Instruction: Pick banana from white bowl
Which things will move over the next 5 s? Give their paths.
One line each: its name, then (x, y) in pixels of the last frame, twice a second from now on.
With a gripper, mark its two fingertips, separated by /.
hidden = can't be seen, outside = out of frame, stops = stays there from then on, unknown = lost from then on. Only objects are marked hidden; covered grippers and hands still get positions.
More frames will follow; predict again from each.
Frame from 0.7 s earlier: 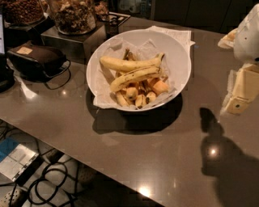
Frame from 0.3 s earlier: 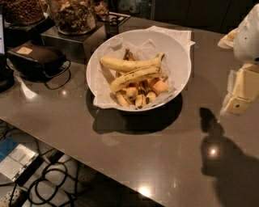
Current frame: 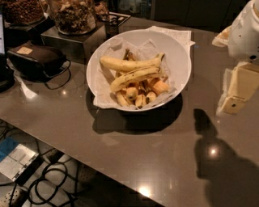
robot gripper: (221, 115)/(214, 44) (198, 112)/(186, 41) (190, 110)/(177, 38) (183, 107)/(171, 38) (165, 101)/(157, 42) (158, 100)/(151, 45) (153, 97)/(146, 51) (149, 96)/(144, 58) (146, 97)/(141, 59) (142, 98)/(136, 63) (141, 97)/(136, 65)

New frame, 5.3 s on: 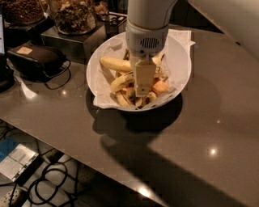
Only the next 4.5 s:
yellow banana with brown streaks: (137, 76) (137, 78) (137, 80) (137, 80) (137, 80) (139, 77) (136, 71) (121, 69) (115, 68) (95, 74)
robot gripper: (142, 96)/(137, 66) (142, 99)/(138, 70) (144, 100)/(141, 73) (143, 96)/(141, 75) (143, 92)/(141, 77) (144, 89)/(142, 74) (142, 84)/(140, 68) (128, 82)/(126, 66) (123, 82)/(121, 65) (105, 87)/(102, 71)

